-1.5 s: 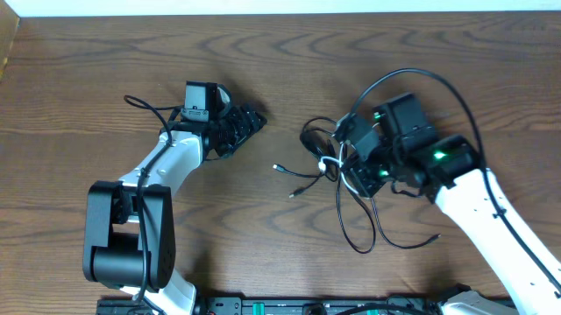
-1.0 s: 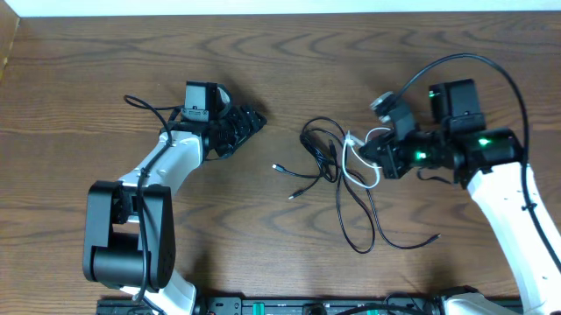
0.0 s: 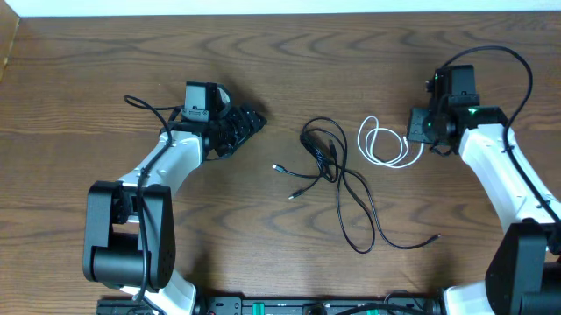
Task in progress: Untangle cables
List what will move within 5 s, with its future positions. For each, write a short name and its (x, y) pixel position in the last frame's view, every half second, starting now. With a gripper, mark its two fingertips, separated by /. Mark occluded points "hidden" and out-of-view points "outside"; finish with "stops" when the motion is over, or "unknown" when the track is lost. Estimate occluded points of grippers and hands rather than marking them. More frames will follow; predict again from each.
white cable: (387, 145) (387, 147) (387, 149) (381, 150) (388, 127) (407, 132) (449, 143) (459, 148) (454, 149) (461, 152) (462, 151)
right gripper: (409, 128)/(410, 142) (393, 126)/(394, 143) (376, 125)/(377, 144) (376, 143)/(378, 149) (388, 121)/(389, 127) (418, 122)/(419, 126) (462, 127)/(462, 132) (473, 132)/(484, 149) (463, 141)/(473, 163) (461, 154)/(463, 160) (463, 150)/(465, 156)

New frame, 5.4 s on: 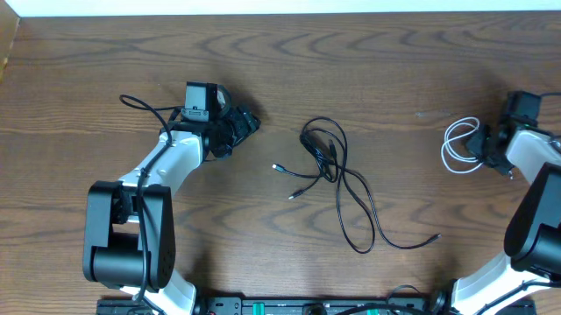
white cable: (464, 147) (486, 131) (495, 125) (523, 122) (532, 130) stops
left gripper: (259, 121)/(258, 125) (259, 121)/(258, 125) (259, 121)/(258, 125) (259, 121)/(258, 125) (259, 121)/(258, 125) (259, 121)/(258, 125) (257, 123)/(255, 129) (260, 126)/(257, 134) (290, 123)/(286, 135) (310, 139)/(308, 148) (322, 146)/(320, 151)
right gripper: (469, 143)/(471, 149) (533, 114)/(536, 118) outside outside (552, 119)/(554, 134) (529, 111)/(534, 123) (491, 107)/(493, 118) (438, 137)/(440, 147) (396, 151)/(399, 158) (381, 155)/(384, 160) (376, 158)/(378, 164)

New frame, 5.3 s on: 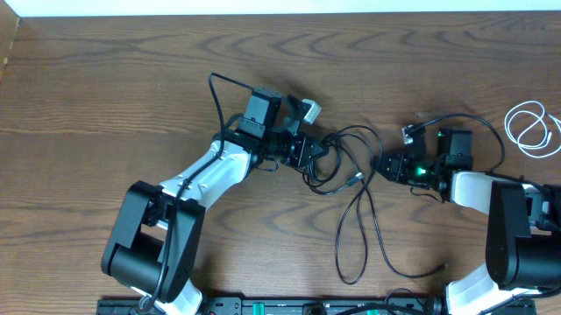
black cable bundle: (352, 189) (345, 189) (341, 190) (334, 182) (324, 175) (328, 179) (336, 186) (338, 189) (341, 190) (344, 191) (347, 192)
left gripper: (328, 149)/(326, 152) (330, 151)/(328, 154) (324, 151)/(323, 155) (308, 144)/(307, 148) (289, 143)/(287, 147) (293, 148)/(291, 152) (302, 154)/(301, 157) (311, 156)/(309, 159) (318, 155)/(316, 158) (324, 156)/(322, 159) (328, 157)/(326, 160)
right gripper: (373, 161)/(374, 167) (344, 161)/(345, 166) (333, 157)/(334, 164) (349, 169)/(349, 174) (352, 169)/(353, 174) (334, 163)/(334, 167) (311, 155)/(312, 160) (314, 161)/(316, 170) (332, 166)/(333, 177) stops

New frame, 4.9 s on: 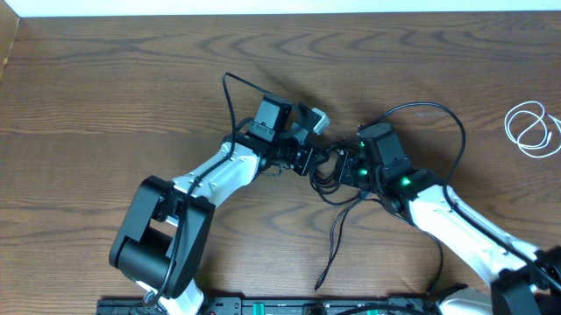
right gripper: (334, 166)/(334, 176) (336, 166)/(336, 177) (335, 169)/(335, 179) (335, 171)/(335, 181) (332, 168)/(332, 178) (327, 167)/(327, 177) (326, 170)/(326, 179) (323, 168)/(324, 177) stops

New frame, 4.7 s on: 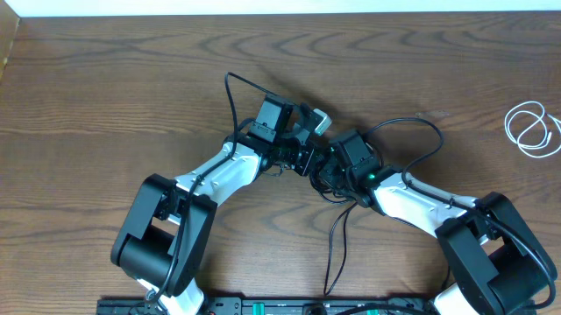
black cable bundle: (347, 191) (347, 191) (343, 188) (339, 186) stops
left gripper: (328, 157)/(326, 160) (328, 157)/(326, 161) (322, 155)/(320, 158) (317, 153)/(315, 157) stops

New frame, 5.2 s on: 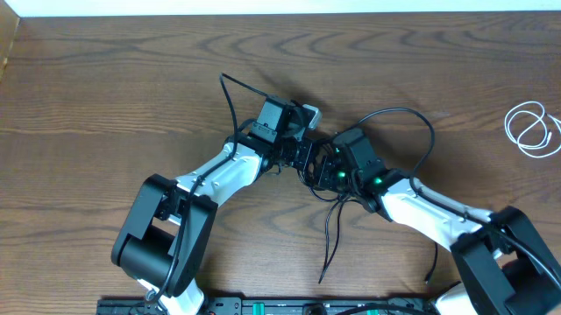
right gripper: (312, 170)/(313, 179) (307, 170)/(308, 179) (308, 176)/(309, 184) (313, 172)/(314, 180) (317, 169)/(318, 177) (313, 165)/(314, 172) (308, 167)/(309, 173) (306, 170)/(307, 175) (306, 171)/(307, 177) (312, 170)/(313, 174) (321, 167)/(322, 171)

